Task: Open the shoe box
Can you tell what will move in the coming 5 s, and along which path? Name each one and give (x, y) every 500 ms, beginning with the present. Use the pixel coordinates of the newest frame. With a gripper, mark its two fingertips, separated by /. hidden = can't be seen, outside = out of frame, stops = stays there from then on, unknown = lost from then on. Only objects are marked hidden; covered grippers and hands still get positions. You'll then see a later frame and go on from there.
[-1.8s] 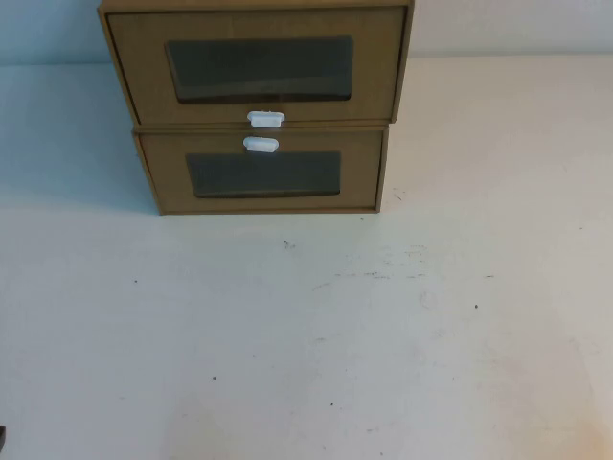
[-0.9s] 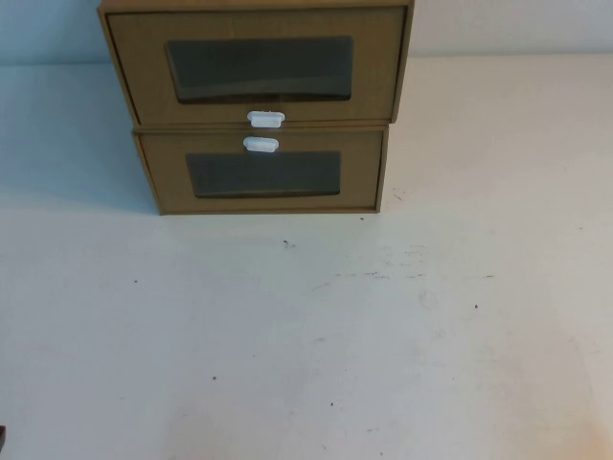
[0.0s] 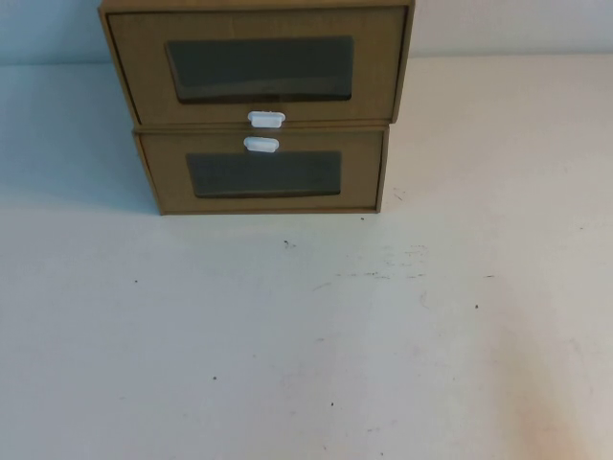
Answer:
brown cardboard shoe box drawer: (259, 67) (259, 67) (259, 67) (259, 67) (259, 67) (259, 67) (261, 79) (261, 74) (261, 68) (261, 76) (262, 81)
left gripper: outside outside outside outside outside outside outside outside (186, 10)/(186, 1) (190, 25)/(190, 8) (195, 39)/(195, 17)
right gripper: outside outside outside outside outside outside (341, 191)/(336, 200) (290, 164)/(288, 177) (248, 159)/(247, 178) (262, 156)/(260, 181) (265, 138)/(262, 164)

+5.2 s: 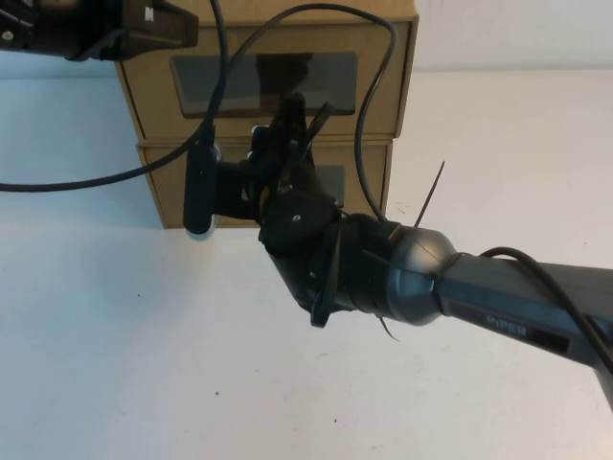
left gripper: (196, 41)/(196, 20) (197, 45)/(197, 24) (197, 42)/(197, 21) (201, 44)/(201, 24) (203, 47)/(203, 26) (204, 48)/(204, 27) (203, 47)/(203, 26) (203, 46)/(203, 25) (205, 48)/(205, 27) (206, 51)/(206, 30) (207, 35)/(207, 19)
right gripper: (259, 131)/(256, 157) (273, 122)/(269, 148) (271, 123)/(267, 148) (272, 123)/(268, 148) (272, 119)/(267, 145) (269, 120)/(264, 145) (270, 116)/(265, 143) (261, 115)/(257, 140) (256, 125)/(254, 145) (257, 123)/(255, 141) (259, 120)/(257, 136)

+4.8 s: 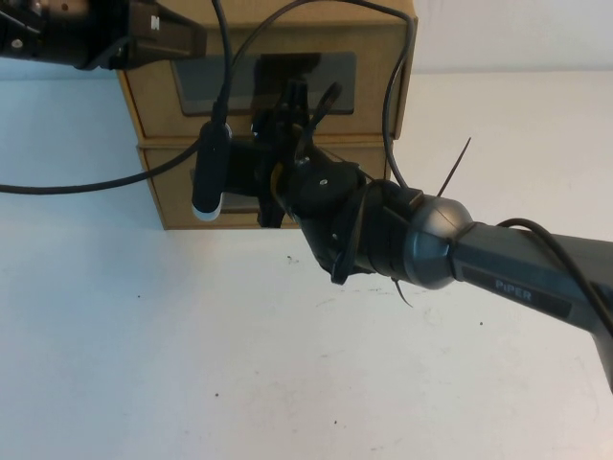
brown cardboard shoe box drawer: (262, 81) (262, 81) (262, 81) (262, 81) (261, 95) (253, 134) (250, 150) stops
left gripper: (206, 53)/(206, 32) (208, 8)/(208, 0) (247, 2)/(239, 0) (245, 2)/(238, 0) outside outside outside outside outside outside outside
right gripper: (259, 119)/(256, 137) (260, 123)/(258, 135) (260, 125)/(258, 135) (260, 126)/(258, 136) (254, 166)/(253, 177) (245, 248)/(244, 258) (243, 283)/(241, 295) (201, 266)/(198, 292) (125, 256)/(114, 319) (162, 193)/(148, 239) (252, 124)/(238, 145)

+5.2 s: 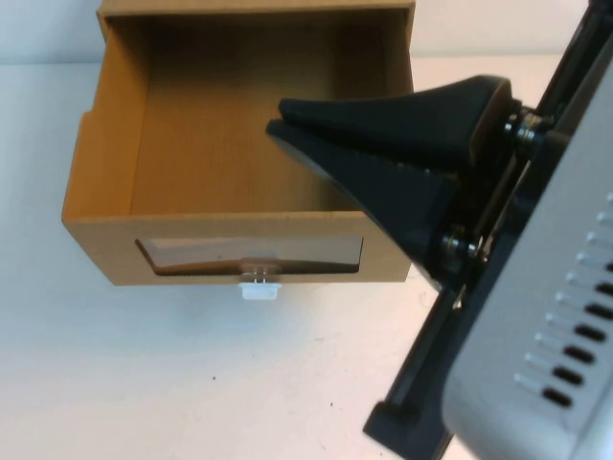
right gripper: (281, 105)/(267, 126) (256, 117)/(243, 139) (168, 200)/(158, 222) (113, 308)/(108, 326) (206, 284)/(205, 302) (300, 261)/(302, 278) (375, 242)/(380, 259) outside outside outside outside

